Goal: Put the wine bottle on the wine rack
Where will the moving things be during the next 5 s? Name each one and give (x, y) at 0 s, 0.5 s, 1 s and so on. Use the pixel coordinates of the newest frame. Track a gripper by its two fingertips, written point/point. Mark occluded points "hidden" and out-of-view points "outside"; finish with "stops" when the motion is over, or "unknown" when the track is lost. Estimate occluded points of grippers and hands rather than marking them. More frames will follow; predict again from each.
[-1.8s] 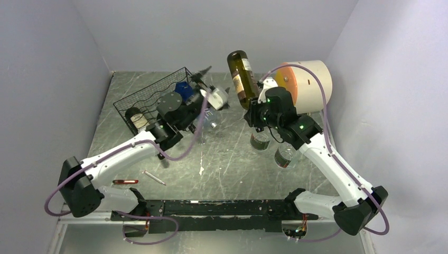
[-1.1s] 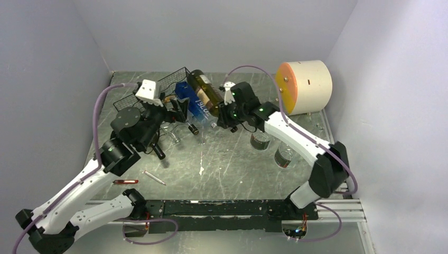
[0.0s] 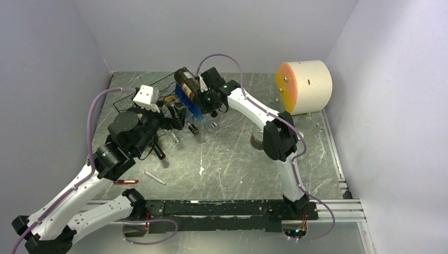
clear bottle with label: (261, 135) (261, 135) (261, 135) (261, 135) (261, 135) (258, 133) (251, 128) (242, 119) (237, 120) (235, 121) (234, 123)
robot's left gripper: (164, 101)/(186, 106) (165, 101)/(187, 107) (166, 102)/(188, 108) (174, 102)/(195, 110) (181, 104)/(201, 113) (182, 105)/(202, 114) (181, 104)/(201, 113) stops
robot's right gripper: (203, 112)/(208, 110) (200, 109)/(209, 105) (203, 102)/(218, 97) (244, 95)/(263, 94) (258, 118)/(276, 119) (262, 119)/(270, 120) (249, 110)/(256, 110) (240, 98)/(247, 99) (242, 112)/(249, 112) (242, 122)/(249, 122) (247, 146)/(251, 145)

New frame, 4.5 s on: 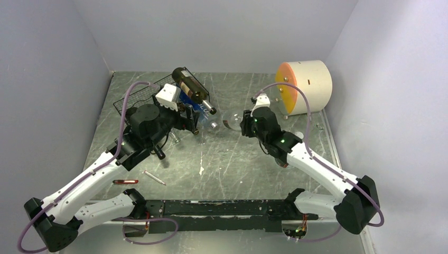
clear bottle with label: (235, 121) (233, 123) (232, 125) (230, 126) (229, 125) (230, 123) (233, 121) (234, 118) (238, 113) (240, 106) (214, 82)
robot's left gripper: (179, 104)/(200, 111) (179, 104)/(200, 111) (178, 104)/(199, 111) (178, 104)/(199, 111) (177, 104)/(198, 111) (177, 104)/(198, 111) (176, 104)/(197, 110) (176, 104)/(197, 111) (175, 104)/(197, 111) (174, 104)/(195, 111) (159, 95)/(182, 101)
robot's right gripper: (242, 124)/(248, 124) (248, 146)/(249, 146) (244, 147)/(244, 147) (245, 139)/(259, 136) (241, 145)/(252, 142) (238, 146)/(248, 143) (239, 143)/(247, 140) (240, 141)/(246, 139) (245, 143)/(251, 141) (246, 131)/(252, 129) (220, 111)/(227, 108)

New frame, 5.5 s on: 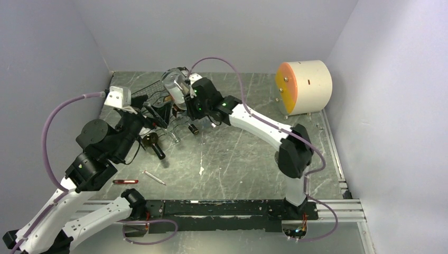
clear bottle with label: (178, 88) (169, 92) stops
clear bottle with label: (286, 152) (286, 152) (286, 152) hidden (286, 152) (286, 152) (286, 152) (286, 152) (275, 143) (258, 129) (245, 118)
robot's left gripper: (148, 95)/(172, 99) (147, 97)/(171, 101) (148, 97)/(172, 101) (147, 97)/(171, 101) (150, 97)/(173, 102) (161, 98)/(184, 103) (168, 98)/(191, 104) stops
robot's right gripper: (188, 113)/(194, 110) (180, 113)/(186, 111) (173, 105)/(185, 100) (176, 98)/(189, 92) (227, 91)/(245, 89) (283, 105)/(302, 111) (290, 123)/(308, 131) (293, 131)/(304, 137) (279, 123)/(286, 125) (249, 104)/(256, 104) (240, 102)/(251, 100)

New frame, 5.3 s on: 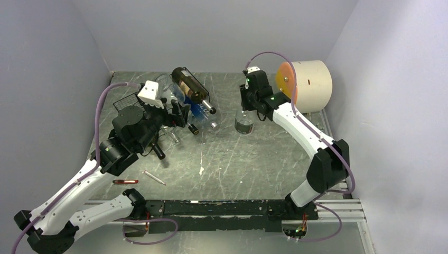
clear bottle with label: (244, 119) (250, 123) (246, 128) (242, 127) (239, 125) (237, 125) (237, 124) (237, 123) (238, 123) (237, 120) (219, 102)
robot's left gripper: (167, 98)/(189, 104) (173, 102)/(195, 107) (178, 103)/(199, 108) (178, 103)/(199, 109) (178, 103)/(199, 109) (177, 103)/(198, 109) (176, 103)/(198, 109) (176, 103)/(197, 109) (176, 104)/(197, 109) (174, 103)/(195, 109) (166, 99)/(189, 104)
robot's right gripper: (244, 104)/(250, 103) (253, 113)/(260, 113) (252, 130)/(259, 130) (250, 146)/(256, 146) (245, 154)/(251, 152) (239, 150)/(248, 149) (238, 148)/(246, 147) (238, 145)/(244, 144) (241, 146)/(247, 145) (242, 141)/(248, 140) (223, 126)/(229, 124)

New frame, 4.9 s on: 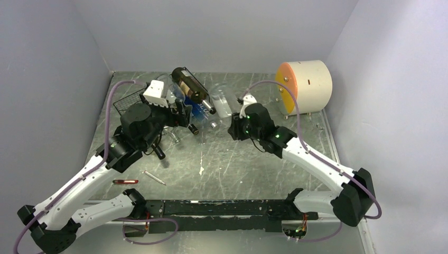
clear bottle with label: (224, 104) (183, 87) (165, 94) (149, 100) stops
plain clear glass bottle: (314, 129) (314, 129) (314, 129) (314, 129) (314, 129) (314, 129) (314, 129) (311, 130) (306, 133) (299, 134) (283, 132)
robot's left gripper: (168, 101)/(191, 106) (144, 93)/(168, 97) (128, 91)/(153, 95) (127, 92)/(153, 95) (131, 92)/(156, 95) (131, 93)/(157, 96) (138, 94)/(163, 98) (149, 95)/(173, 99) (155, 95)/(179, 100) (162, 96)/(185, 101) (195, 108)/(212, 119)
robot's right gripper: (229, 130)/(235, 128) (189, 115)/(195, 112) (162, 120)/(167, 117) (159, 122)/(165, 120) (153, 117)/(166, 112) (156, 104)/(171, 99) (232, 83)/(252, 84) (303, 93)/(324, 103) (311, 117)/(327, 128) (312, 125)/(318, 129) (292, 112)/(298, 114)

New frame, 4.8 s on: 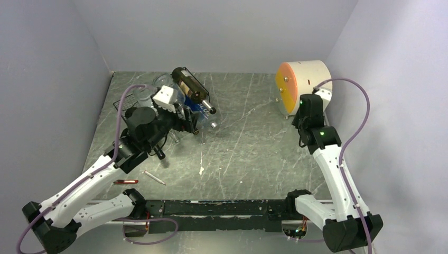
plain clear glass bottle: (290, 133) (267, 131) (256, 134) (246, 137) (236, 139) (234, 129) (235, 110) (236, 102) (232, 98) (235, 94) (241, 88)
robot's left gripper: (180, 104)/(200, 112) (220, 119)/(231, 135) (234, 129)/(244, 143) (236, 135)/(243, 149) (238, 141)/(240, 152) (239, 128)/(242, 140) (237, 99)/(237, 114) (236, 90)/(232, 102) (236, 90)/(231, 101) (237, 90)/(232, 101) (224, 83)/(231, 104)
robot's right gripper: (300, 118)/(307, 120) (275, 111)/(281, 111) (259, 115)/(263, 115) (251, 119)/(255, 118) (249, 119)/(251, 117) (252, 111)/(263, 106) (260, 102)/(274, 94) (250, 106)/(262, 99) (238, 113)/(250, 106) (239, 114)/(249, 109) (246, 104)/(258, 102)

